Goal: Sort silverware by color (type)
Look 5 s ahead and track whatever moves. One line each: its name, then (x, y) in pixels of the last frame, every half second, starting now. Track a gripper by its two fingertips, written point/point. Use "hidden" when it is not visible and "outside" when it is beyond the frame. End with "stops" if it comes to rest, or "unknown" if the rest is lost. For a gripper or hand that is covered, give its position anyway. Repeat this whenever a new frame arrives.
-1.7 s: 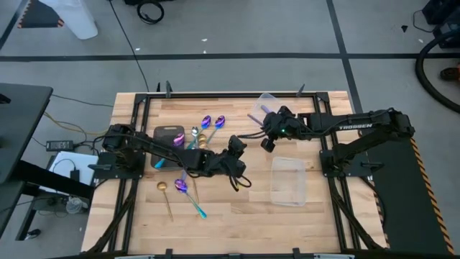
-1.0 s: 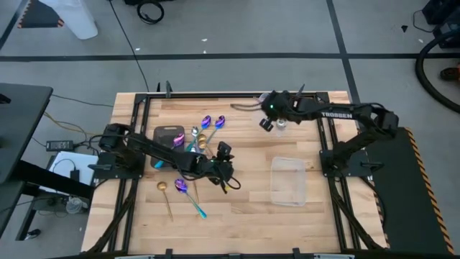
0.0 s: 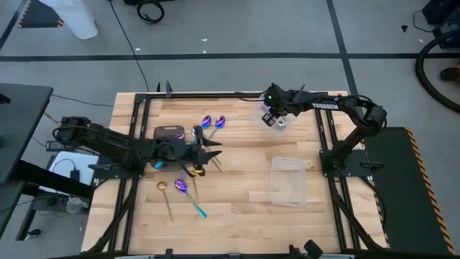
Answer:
iridescent purple and teal spoon: (213, 131) (213, 131) (213, 131) (213, 131) (213, 131) (213, 131) (213, 131) (213, 131) (215, 131) (220, 131) (224, 130)
robot's left gripper: (222, 144)/(222, 151) (220, 143)/(220, 151) (220, 143)/(220, 151) (219, 143)/(220, 150) (211, 129)/(214, 136) (203, 130)/(206, 135) (207, 129)/(211, 134) (213, 128)/(216, 132) (214, 131)/(218, 135) (215, 136)/(215, 136) (225, 129)/(226, 130)
robot's right gripper: (273, 110)/(274, 109) (274, 111)/(275, 110) (274, 113)/(275, 112) (274, 114)/(279, 111) (265, 109)/(269, 104) (249, 122)/(252, 115) (267, 116)/(272, 109) (278, 113)/(282, 107) (280, 111)/(284, 106) stops

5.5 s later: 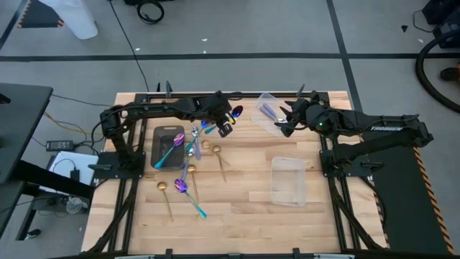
iridescent purple and teal spoon: (225, 119) (215, 128) (195, 138) (175, 147) (163, 150) (165, 147) (168, 149) stops
robot's left gripper: (227, 119)/(228, 119) (216, 127)/(217, 128) (200, 138)/(201, 139) (179, 141)/(179, 141) (163, 146)/(164, 146) (166, 146)/(167, 146) (167, 146)/(170, 148) (174, 137)/(178, 142) (183, 164)/(187, 170) (170, 190)/(175, 194) (162, 199)/(168, 202)

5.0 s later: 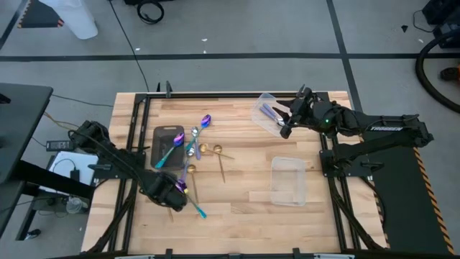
gold spoon: (165, 199) (165, 199) (164, 199) (169, 198) (178, 196) (186, 190) (203, 176) (222, 165) (235, 158) (239, 152) (242, 151)
robot's left gripper: (162, 199)/(168, 202) (161, 199)/(167, 201) (164, 200)/(164, 200) (168, 201)/(168, 201) (178, 196)/(179, 197) (189, 189)/(190, 189) (206, 178)/(206, 179) (222, 167)/(222, 168) (229, 155)/(229, 156) (238, 148)/(238, 149) (244, 147)/(244, 148)
robot's right gripper: (273, 107)/(276, 101) (273, 108)/(276, 102) (272, 108)/(276, 102) (272, 109)/(275, 103) (272, 109)/(275, 103) (269, 115)/(272, 109) (264, 128)/(267, 123) (262, 140)/(264, 134) (265, 142)/(266, 136) (259, 149)/(260, 142) (252, 143)/(254, 136)

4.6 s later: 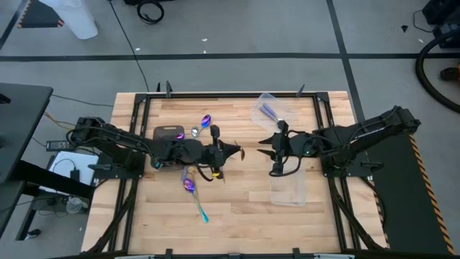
gold spoon: (240, 151) (242, 151) (241, 151) (241, 151) (241, 145) (251, 143) (265, 154) (278, 168) (285, 176) (286, 182) (286, 184)
robot's left gripper: (240, 147)/(240, 148) (245, 147)/(245, 148) (245, 147)/(245, 149) (245, 147)/(246, 148) (245, 142)/(245, 148) (241, 139)/(242, 149) (233, 147)/(235, 156) (233, 153)/(234, 162) (232, 157)/(233, 167) (232, 159)/(233, 168) (221, 158)/(223, 166)
robot's right gripper: (258, 149)/(259, 143) (249, 143)/(251, 135) (243, 145)/(245, 134) (243, 144)/(243, 138) (243, 143)/(243, 142) (253, 144)/(254, 143) (272, 163)/(272, 162) (287, 180)/(288, 179) (294, 183)/(295, 183) (291, 182)/(295, 179) (280, 168)/(283, 164)

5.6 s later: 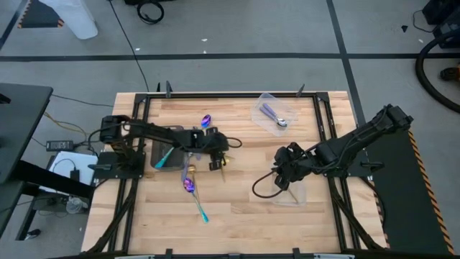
gold spoon: (215, 152) (215, 152) hidden (238, 155) (245, 155) (249, 155) (251, 155) (254, 155) hidden hidden hidden
robot's left gripper: (224, 148)/(225, 154) (224, 155)/(223, 160) (226, 155)/(226, 156) (252, 154)/(252, 156) (254, 156)/(254, 158) (253, 156)/(253, 157) (253, 155)/(253, 158) (255, 162)/(253, 173) (251, 167)/(250, 177) stops
robot's right gripper: (272, 169)/(274, 164) (271, 171)/(273, 166) (271, 172)/(273, 167) (263, 162)/(264, 156) (252, 160)/(253, 151) (246, 159)/(246, 150) (246, 154)/(246, 153) (257, 160)/(257, 159) (282, 175)/(281, 174) (284, 185)/(283, 183) (287, 179)/(288, 178)

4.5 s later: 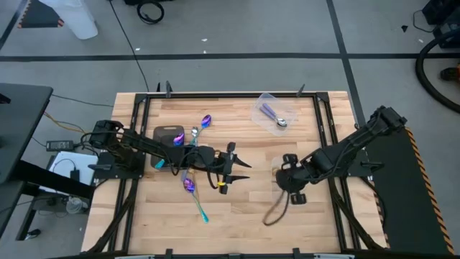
gold spoon: (218, 168) (218, 168) (218, 168) (218, 168) (218, 168) (218, 168) (218, 169) (225, 165) (240, 156) (250, 153) (251, 156)
robot's left gripper: (251, 167)/(250, 177) (250, 168)/(249, 178) (239, 171)/(237, 180) (222, 164)/(221, 172) (221, 165)/(218, 171) (221, 164)/(218, 169) (219, 165)/(216, 169) (218, 167)/(218, 167) (240, 157)/(240, 157) (250, 154)/(250, 155) (251, 157)/(251, 157)
robot's right gripper: (284, 185)/(283, 183) (287, 179)/(288, 178) (287, 179)/(289, 177) (280, 178)/(282, 174) (272, 175)/(273, 169) (270, 182)/(271, 177) (269, 182)/(270, 177) (265, 180)/(266, 174) (256, 165)/(257, 158) (250, 161)/(252, 154) (250, 161)/(251, 154)

